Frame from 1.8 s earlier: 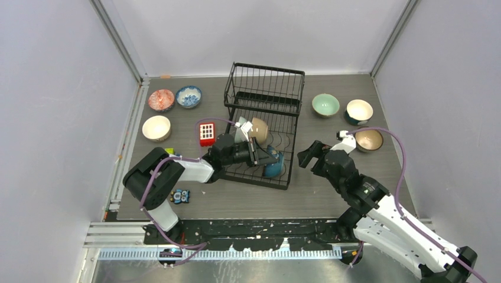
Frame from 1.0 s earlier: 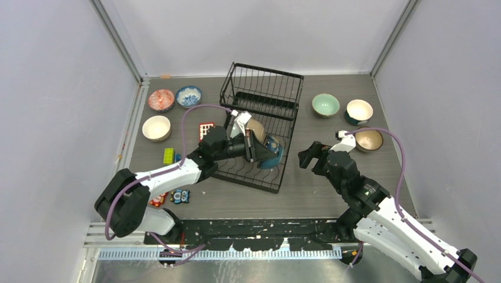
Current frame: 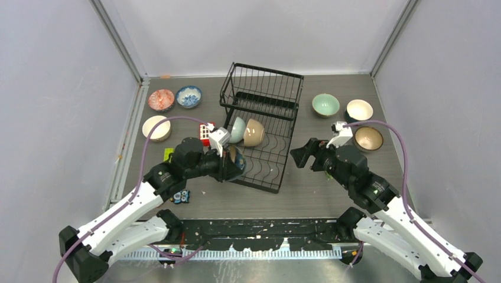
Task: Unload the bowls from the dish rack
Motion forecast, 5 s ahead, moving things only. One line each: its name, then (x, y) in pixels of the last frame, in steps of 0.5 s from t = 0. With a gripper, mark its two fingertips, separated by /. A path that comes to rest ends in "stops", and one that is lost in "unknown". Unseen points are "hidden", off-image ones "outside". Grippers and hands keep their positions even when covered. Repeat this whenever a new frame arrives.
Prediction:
blue bowl with tan inside: (233, 163) (223, 165) (226, 169) (230, 175) (233, 182) (236, 189) (238, 194) stops
robot's left gripper: (241, 169)/(242, 170) (230, 172)/(231, 173) (226, 185)/(227, 187) (234, 197)/(234, 200) (233, 200)/(233, 203) (234, 204)/(233, 206) (234, 211)/(233, 213) stops
robot's right gripper: (291, 151)/(311, 151) (279, 149)/(297, 147) (262, 154)/(280, 150) (254, 168)/(272, 159) (255, 168)/(272, 159) (253, 172)/(269, 162) (246, 182)/(259, 171) (246, 184)/(256, 176) (244, 187)/(252, 180) (244, 188)/(250, 183) (247, 188)/(250, 184)

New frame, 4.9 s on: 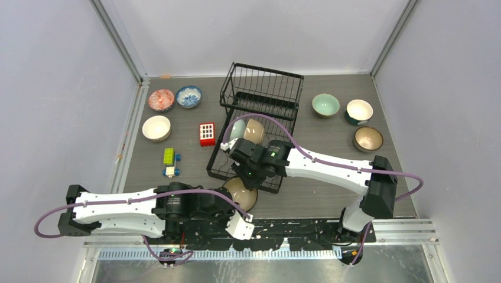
blue bowl with tan inside: (240, 194) (240, 193) (239, 193) (240, 193) (246, 188) (258, 176) (290, 163) (318, 151) (333, 143) (336, 137) (331, 134)
robot's left gripper: (236, 210)/(235, 213) (236, 210)/(235, 212) (236, 211)/(235, 213) (237, 210)/(236, 213) (243, 188)/(238, 217) (230, 170)/(238, 199) (232, 163)/(249, 187) (223, 162)/(244, 181) (214, 162)/(237, 179) (215, 163)/(237, 179) (210, 163)/(234, 177)
robot's right gripper: (247, 187)/(250, 184) (243, 189)/(254, 180) (246, 185)/(254, 179) (251, 184)/(251, 183) (251, 183)/(253, 182) (267, 170)/(269, 169) (310, 157)/(312, 157) (336, 155)/(338, 156) (353, 151)/(355, 153) (352, 148)/(354, 150) (343, 146)/(344, 148)

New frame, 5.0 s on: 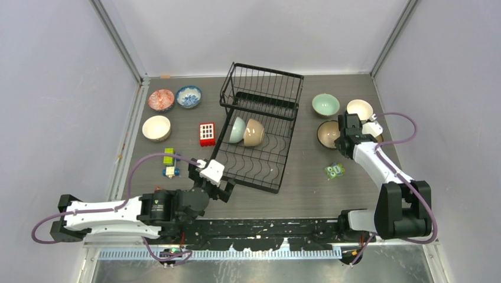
robot's left gripper: (210, 163)/(234, 177) (205, 162)/(229, 175) (210, 164)/(233, 178) (211, 165)/(234, 179) (208, 166)/(232, 179) (210, 167)/(233, 181) (213, 163)/(236, 176) (210, 152)/(233, 156) (215, 149)/(236, 151) (221, 143)/(239, 145) (221, 136)/(237, 138)
robot's right gripper: (343, 146)/(344, 148) (340, 145)/(341, 147) (338, 144)/(339, 145) (336, 142)/(337, 144) (332, 141)/(337, 146) (328, 128)/(344, 145) (322, 119)/(342, 133) (305, 128)/(323, 137) (298, 132)/(314, 140) (295, 135)/(310, 141) (293, 139)/(308, 144)

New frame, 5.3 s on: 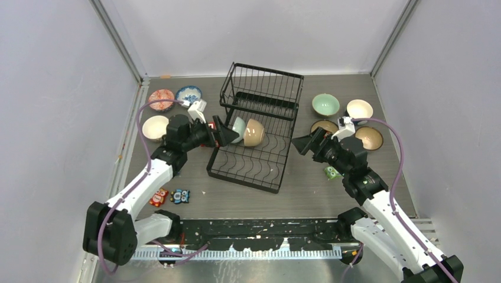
robot's left gripper: (223, 134)/(238, 134) (235, 131)/(245, 130) (241, 130)/(251, 129) (242, 127)/(252, 127) (241, 126)/(253, 126) (243, 126)/(255, 126) (248, 130)/(260, 131) (244, 144)/(257, 143) (248, 140)/(259, 140) (254, 139)/(261, 140) (259, 137)/(261, 137)

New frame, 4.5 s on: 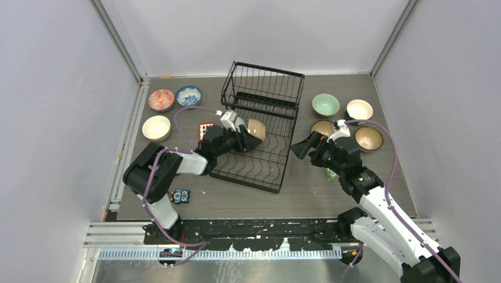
beige bowl: (256, 132) (258, 134) (260, 136) (263, 135) (253, 142) (217, 142) (172, 133) (157, 127) stops
robot's left gripper: (254, 139)/(261, 140) (259, 136)/(261, 136) (264, 137)/(265, 137) (267, 136)/(268, 136) (263, 147)/(264, 148) (228, 147)/(230, 148) (184, 133)/(186, 133) (165, 124)/(167, 124) (162, 123)/(164, 122) (165, 124)/(167, 123) (166, 125)/(168, 125)
robot's right gripper: (292, 147)/(308, 153) (292, 147)/(309, 153) (294, 148)/(311, 154) (297, 147)/(315, 153) (302, 147)/(320, 152) (301, 150)/(319, 154) (296, 154)/(315, 157) stops

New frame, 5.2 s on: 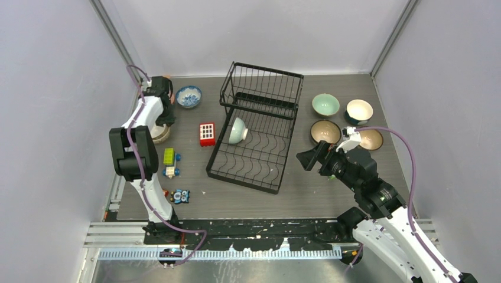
robot's left gripper: (163, 126)/(168, 125) (160, 123)/(167, 121) (163, 123)/(166, 122) (166, 126)/(168, 126) (169, 114)/(180, 112) (209, 132)/(223, 132) (223, 130)/(235, 133) (232, 129)/(243, 132) (231, 125)/(244, 130) (226, 125)/(241, 131) (226, 127)/(241, 132)
robot's right gripper: (297, 155)/(316, 157) (298, 155)/(317, 157) (299, 155)/(318, 157) (299, 155)/(318, 158) (300, 156)/(319, 159) (294, 153)/(313, 157) (286, 154)/(304, 160) stops

